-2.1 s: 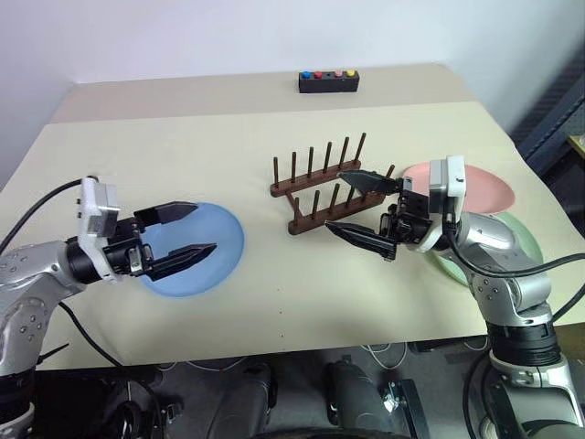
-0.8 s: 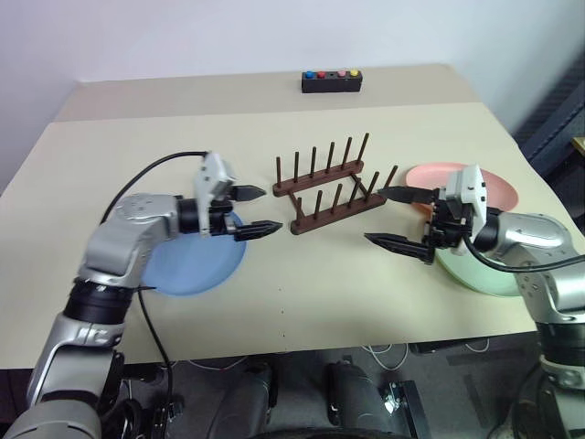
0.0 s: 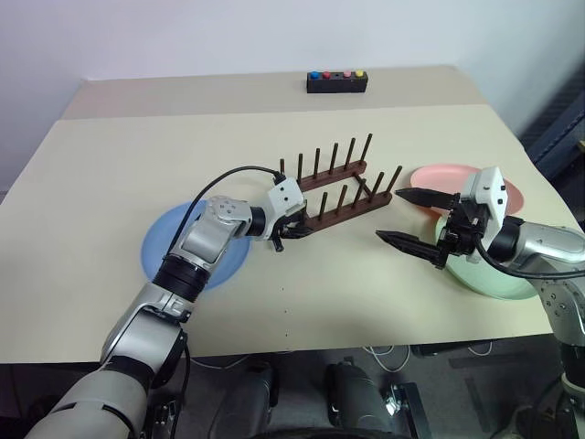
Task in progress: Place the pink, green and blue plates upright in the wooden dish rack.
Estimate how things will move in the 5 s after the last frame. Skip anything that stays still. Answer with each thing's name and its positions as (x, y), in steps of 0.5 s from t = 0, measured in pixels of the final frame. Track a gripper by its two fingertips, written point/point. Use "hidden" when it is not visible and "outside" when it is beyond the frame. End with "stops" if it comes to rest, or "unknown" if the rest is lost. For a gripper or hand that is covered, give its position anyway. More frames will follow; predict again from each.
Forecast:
wooden dish rack: (336, 186) (344, 196) (348, 206) (351, 213) (350, 211) (351, 211) (347, 204) (334, 177) (325, 166) stops
green plate: (495, 253) (493, 253) (492, 253) (494, 253) (493, 253) (494, 253) (492, 252) (491, 251) (488, 249) stops
left gripper: (306, 212)/(314, 230) (304, 223)/(310, 237) (302, 232)/(307, 245) (303, 232)/(307, 249) (298, 214)/(303, 242) (301, 224)/(302, 230) (320, 234)/(322, 238) (292, 192)/(295, 195) (291, 186)/(293, 190) (298, 197)/(299, 200) (293, 199)/(297, 213)
right gripper: (395, 192)/(376, 232) (410, 203)/(393, 246) (424, 213)/(410, 258) (423, 212)/(408, 258) (408, 215)/(396, 253) (387, 240)/(385, 247) (373, 245)/(372, 248) (364, 212)/(362, 216) (358, 188)/(356, 191) (359, 184)/(357, 187) (393, 176)/(382, 192)

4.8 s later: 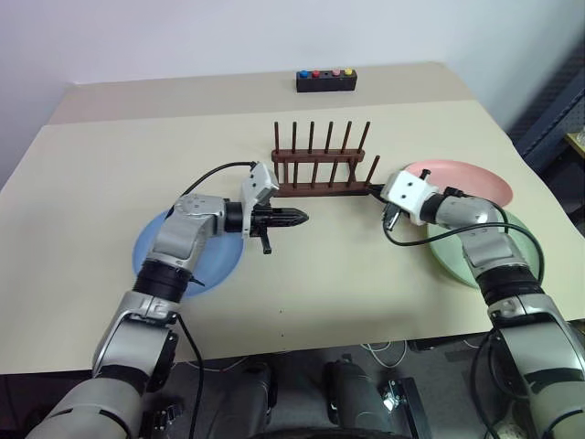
pink plate: (457, 187) (462, 189) (460, 188) (456, 145) (443, 78) (405, 75) (390, 114) (375, 129) (368, 130) (377, 133) (379, 134)
left gripper: (308, 216)/(308, 219) (271, 173)/(282, 206) (268, 168)/(274, 210) (266, 164)/(275, 205) (257, 153)/(269, 192) (246, 152)/(258, 194) (243, 150)/(255, 195) (243, 151)/(255, 196) (256, 179)/(262, 225) (275, 209)/(273, 259) (277, 214)/(275, 265)
right gripper: (367, 187)/(366, 189) (431, 159)/(408, 195) (451, 204)/(433, 226) (445, 162)/(438, 172) (450, 67)/(447, 69) (426, 47)/(422, 49) (403, 91)/(400, 92) (393, 98)/(389, 99) (438, 154)/(417, 172) (461, 244)/(439, 268) (465, 262)/(456, 273)

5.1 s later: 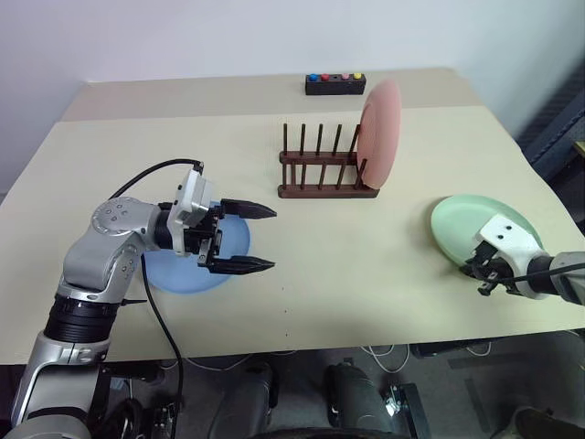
pink plate: (379, 134) (373, 131) (371, 131) (371, 131) (385, 133) (391, 134) stops
green plate: (487, 237) (495, 5) (356, 57) (338, 86) (334, 120) (331, 131) stops
blue plate: (196, 247) (189, 250) (187, 250) (187, 250) (187, 250) (187, 250) (187, 250) (187, 250) (200, 248) (188, 148) (224, 130)
left gripper: (277, 214)/(275, 264) (262, 168)/(271, 216) (246, 180)/(258, 226) (243, 177)/(255, 223) (243, 180)/(255, 226) (224, 190)/(234, 228) (178, 211)/(180, 230) (145, 241)/(140, 245) (160, 252)/(156, 255) (143, 165)/(141, 169) (175, 155)/(174, 160)
right gripper: (465, 262)/(459, 269) (505, 0)/(500, 0) (378, 38)/(373, 40) (348, 78)/(344, 79) (343, 95)/(338, 96) (340, 108)/(334, 118) (341, 124)/(333, 155) (341, 134)/(331, 185) (344, 137)/(331, 185) (309, 161)/(301, 219) (290, 169)/(284, 196)

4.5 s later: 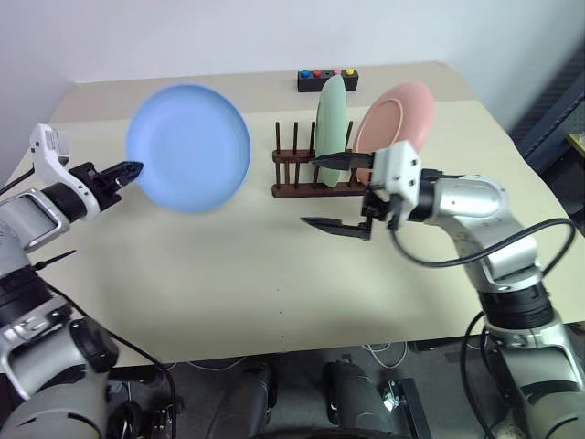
pink plate: (393, 134) (393, 134) (393, 134) (392, 135) (391, 136) (385, 134) (381, 131) stops
blue plate: (188, 148) (224, 130) (260, 112) (266, 77) (273, 32) (288, 75) (285, 99) (285, 112) (278, 133) stops
left gripper: (143, 165)/(141, 169) (175, 155)/(174, 160) (207, 145)/(207, 151) (176, 151)/(186, 171) (137, 165)/(159, 193) (127, 170)/(150, 209) (134, 172)/(156, 214) (144, 176)/(166, 217) (146, 177)/(169, 219) (154, 174)/(175, 216) (172, 175)/(191, 219)
right gripper: (309, 161)/(301, 219) (290, 169)/(284, 196) (271, 177)/(267, 174) (272, 106)/(267, 104) (275, 18)/(269, 17) (294, 36)/(290, 37) (286, 65)/(281, 66) (285, 74)/(281, 76) (276, 83)/(271, 84) (299, 42)/(259, 38) (358, 108)/(355, 112)

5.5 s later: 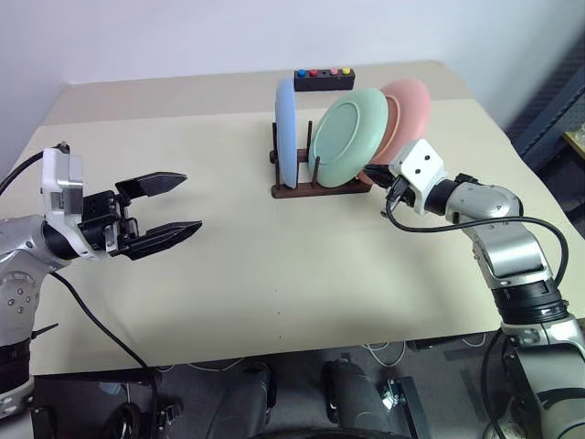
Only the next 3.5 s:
pink plate: (390, 131) (392, 132) (391, 132) (391, 132) (391, 132) (372, 129) stops
green plate: (348, 137) (336, 129) stops
right gripper: (365, 166)/(363, 169) (356, 143)/(354, 147) (402, 43)/(397, 47) (409, 74)/(404, 77) (416, 105)/(411, 108) (430, 72)/(424, 76) (395, 107)/(386, 150) (364, 169)/(360, 222)

